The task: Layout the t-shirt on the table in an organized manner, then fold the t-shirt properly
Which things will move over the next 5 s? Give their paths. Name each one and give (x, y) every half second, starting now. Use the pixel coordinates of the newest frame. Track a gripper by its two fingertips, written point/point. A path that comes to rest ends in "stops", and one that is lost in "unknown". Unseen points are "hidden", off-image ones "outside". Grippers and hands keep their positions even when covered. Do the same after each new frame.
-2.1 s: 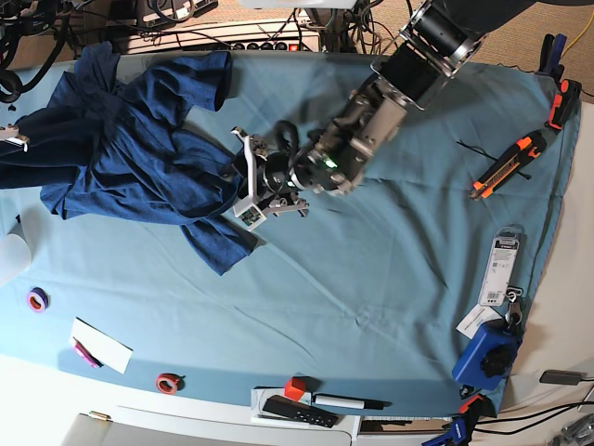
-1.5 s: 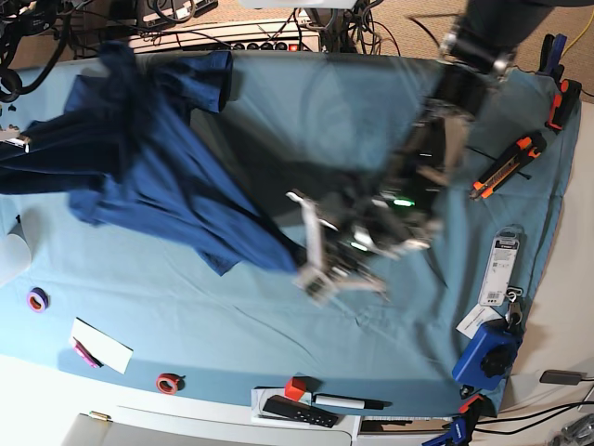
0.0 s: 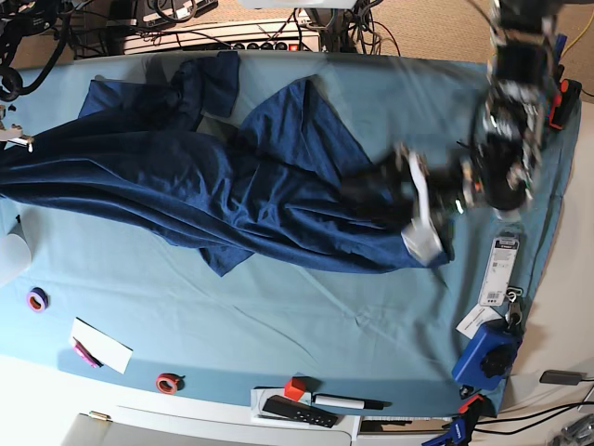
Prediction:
dark blue t-shirt: (218, 179) (218, 179) (218, 179) (216, 180) (206, 182) (195, 184) (202, 191) (229, 213) (251, 234) (259, 251) (253, 255)
robot's left gripper: (356, 210)/(342, 187) (310, 141)/(295, 108) (286, 118)/(279, 88) (305, 113)/(299, 87) (333, 135)/(333, 134) (410, 269)/(409, 268) (435, 333)/(434, 331) (452, 358)/(451, 357) (460, 422)/(458, 421) (454, 435)/(453, 434) outside
robot's right gripper: outside outside outside outside outside outside outside (16, 238)/(13, 237) (10, 245)/(8, 243) (57, 304)/(55, 302) (20, 349)/(18, 347)

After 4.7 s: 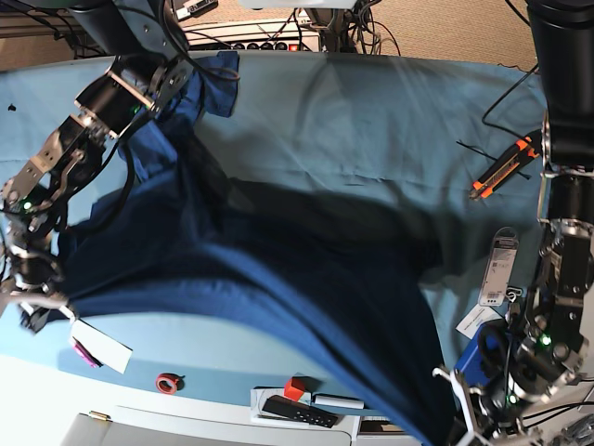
dark blue t-shirt: (260, 256) (249, 253) (248, 236) (261, 223) (265, 218) (265, 210) stops
robot's left gripper: outside (459, 424)/(457, 423) (495, 298)/(493, 296) (503, 221)/(502, 220) (503, 202)/(502, 201) (516, 241)/(499, 225) (457, 254)/(443, 231) (310, 154)/(300, 129) (269, 106)/(256, 76) (251, 107)/(235, 72) (215, 96)/(202, 66)
robot's right gripper: (46, 331)/(44, 329) (45, 332)/(43, 331) (45, 252)/(43, 251) (53, 219)/(50, 219) (59, 188)/(57, 188) (65, 198)/(46, 195) (53, 210)/(34, 207) stops

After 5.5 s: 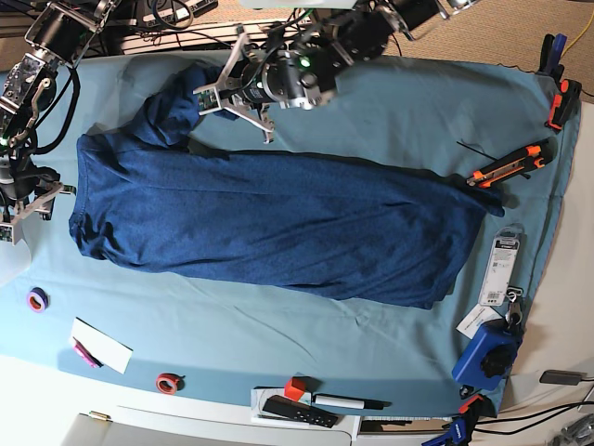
dark blue t-shirt: (265, 210) (263, 210) (265, 211) (266, 214) (266, 219) (269, 224) (284, 229) (296, 234) (287, 231) (277, 227) (270, 224)
robot's left gripper: (213, 88)/(213, 86) (176, 42)/(176, 39) (235, 77)/(235, 75) (236, 78)/(236, 76) (339, 177)/(338, 175) (482, 307)/(480, 305) (570, 347)/(568, 347) outside/(592, 337) (485, 345)/(483, 343) (489, 340)/(488, 339) (476, 296)/(475, 295)
robot's right gripper: (54, 208)/(35, 205) (54, 207)/(35, 205) (77, 170)/(61, 168) (93, 154)/(87, 152) (98, 159)/(91, 156) stops

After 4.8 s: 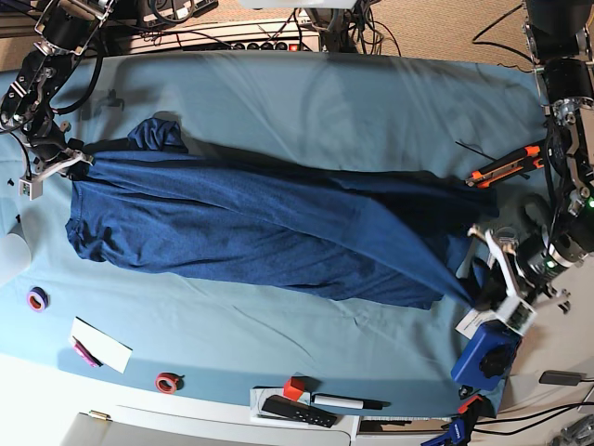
robot's left gripper: (479, 310)/(478, 309) (471, 286)/(470, 284) (475, 291)/(461, 279) (517, 301)/(494, 283) (529, 303)/(506, 283) (529, 303)/(506, 283) stops
robot's right gripper: (97, 159)/(91, 157) (97, 159)/(91, 157) (97, 160)/(91, 157) (75, 176)/(65, 173) (86, 142)/(83, 138) (92, 146)/(91, 135) (108, 165)/(106, 155) (99, 145)/(99, 135) (127, 160)/(124, 150) (72, 162)/(55, 160) (78, 162)/(56, 175)

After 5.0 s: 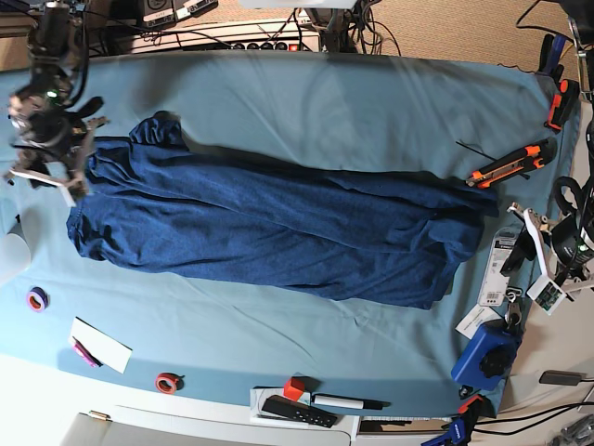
robot's left gripper: (528, 298)/(506, 279) (530, 298)/(507, 279) (530, 297)/(507, 279) (530, 298)/(507, 279) (530, 298)/(507, 279) (516, 261)/(497, 237) (515, 232)/(501, 206) (473, 207)/(468, 182) (468, 211)/(460, 179) (470, 219)/(461, 188) (490, 231)/(480, 201)
robot's right gripper: (78, 162)/(56, 175) (79, 142)/(64, 161) (101, 122)/(89, 143) (89, 128)/(78, 147) (77, 146)/(66, 165) (78, 151)/(76, 153) stops

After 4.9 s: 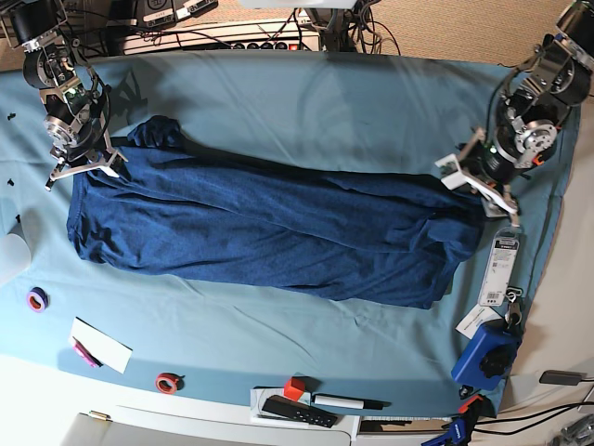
orange and black utility knife: (511, 164) (511, 164) (513, 164) (515, 164) hidden (581, 171) stops
robot's left gripper: (480, 230)/(469, 200) (506, 232)/(489, 204) (450, 177)/(449, 176) (483, 203)/(483, 202) (536, 197)/(535, 197) (495, 206)/(495, 206) (482, 216)/(472, 189) (478, 224)/(468, 195) (461, 210)/(454, 183) (450, 246)/(445, 218) (455, 230)/(455, 227)

